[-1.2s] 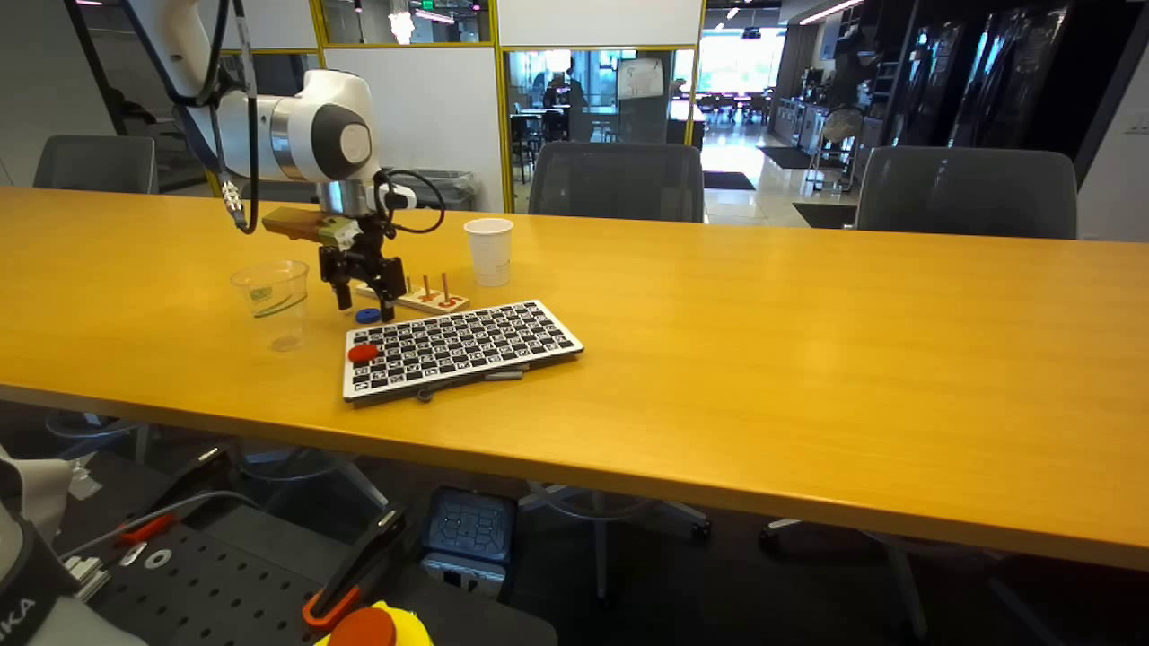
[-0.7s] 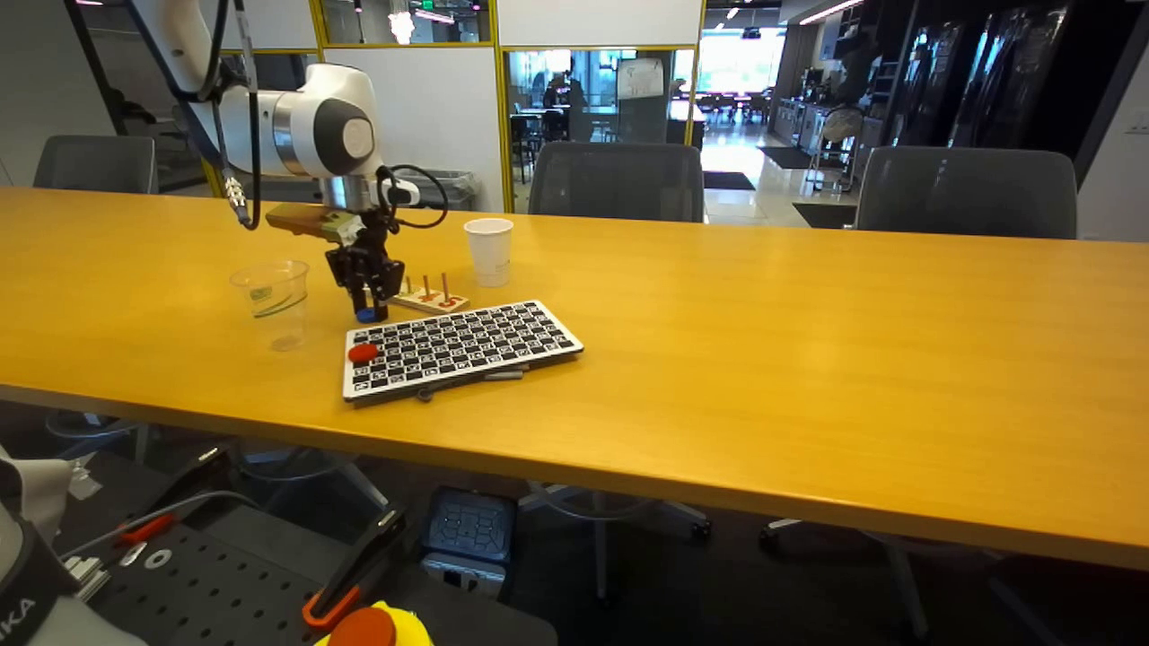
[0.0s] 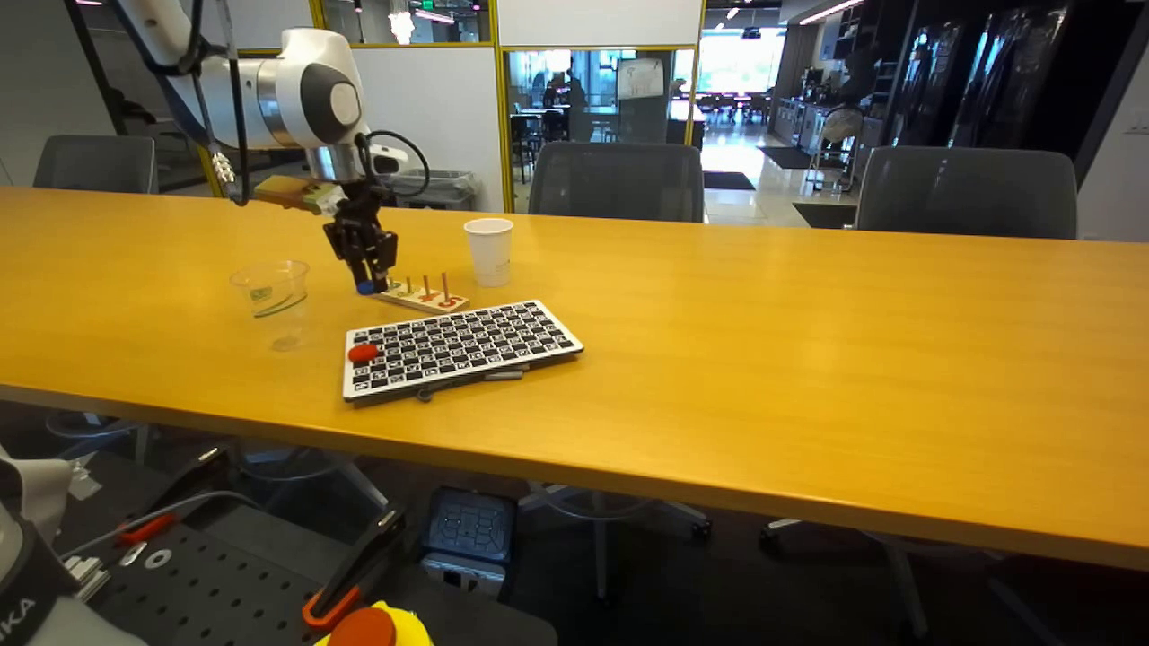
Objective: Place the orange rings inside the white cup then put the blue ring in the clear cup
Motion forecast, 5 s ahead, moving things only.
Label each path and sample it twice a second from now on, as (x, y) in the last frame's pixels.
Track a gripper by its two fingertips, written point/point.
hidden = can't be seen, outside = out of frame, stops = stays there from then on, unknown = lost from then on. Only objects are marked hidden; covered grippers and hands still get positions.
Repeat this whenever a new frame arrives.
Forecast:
blue ring: (368, 287) (346, 245) (295, 243) (264, 256) (257, 272) (271, 304) (285, 335) stops
gripper: (381, 290)/(364, 286) (360, 246)/(346, 242) (307, 243)/(294, 240) (274, 261)/(261, 258) (269, 265)/(253, 259) (301, 254)/(278, 244) (361, 255)/(341, 242) (371, 297)/(353, 279) (362, 333)/(347, 312) (360, 353)/(346, 330) (366, 364)/(353, 340)

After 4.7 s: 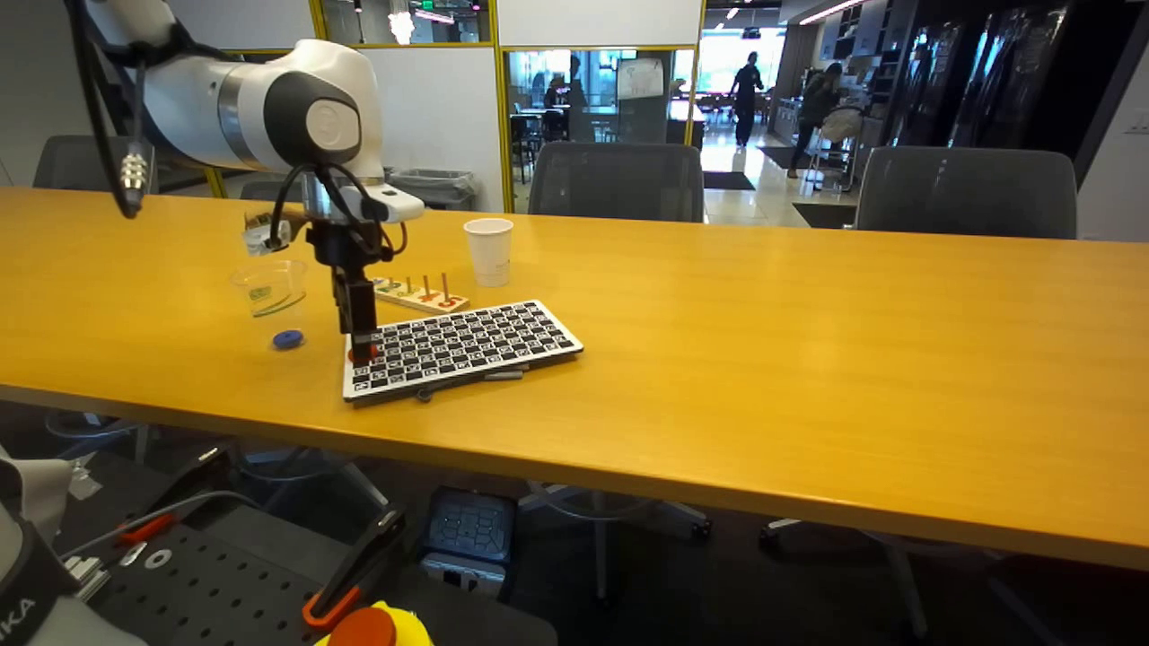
orange ring: (363, 353) (363, 354) (363, 355) (369, 345) (411, 273) (441, 223) (461, 212) (480, 219) hidden hidden hidden
gripper: (363, 357)/(349, 333) (367, 367)/(354, 342) (368, 364)/(360, 349) (371, 356)/(365, 344) (418, 285)/(410, 275) (451, 223)/(441, 216) (469, 218)/(457, 212) (490, 216)/(477, 211) (505, 220)/(479, 212) (503, 208)/(470, 200) (484, 192)/(442, 185)

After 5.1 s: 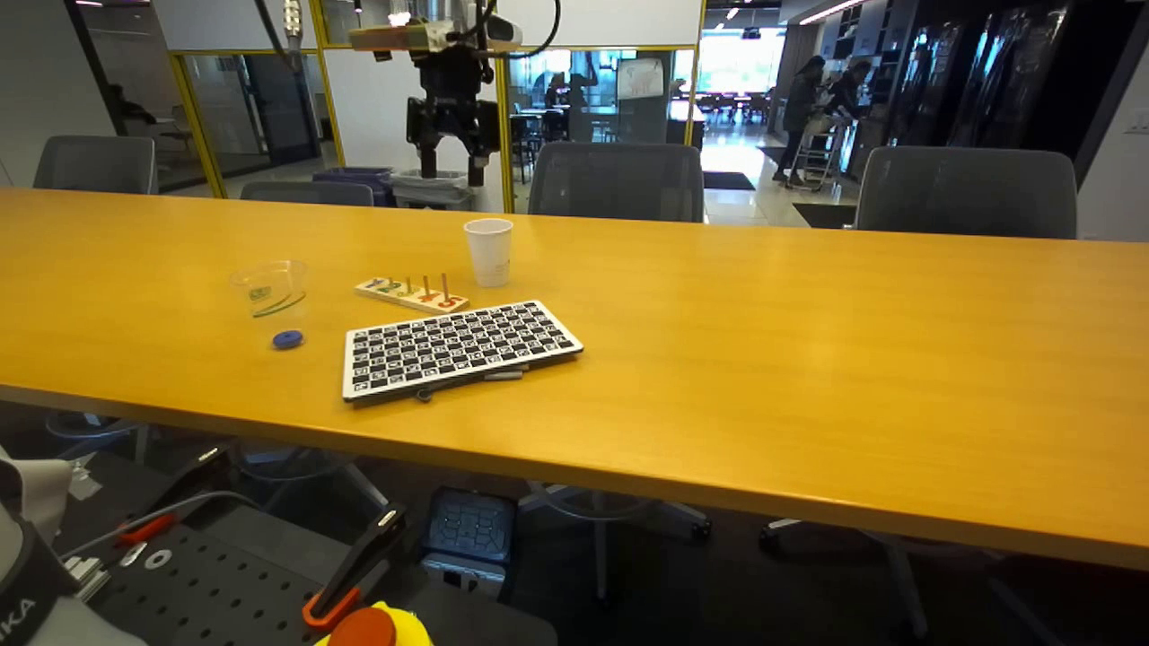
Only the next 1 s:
gripper: (477, 187)/(433, 180) (444, 139)/(392, 133) (408, 117)/(347, 111)

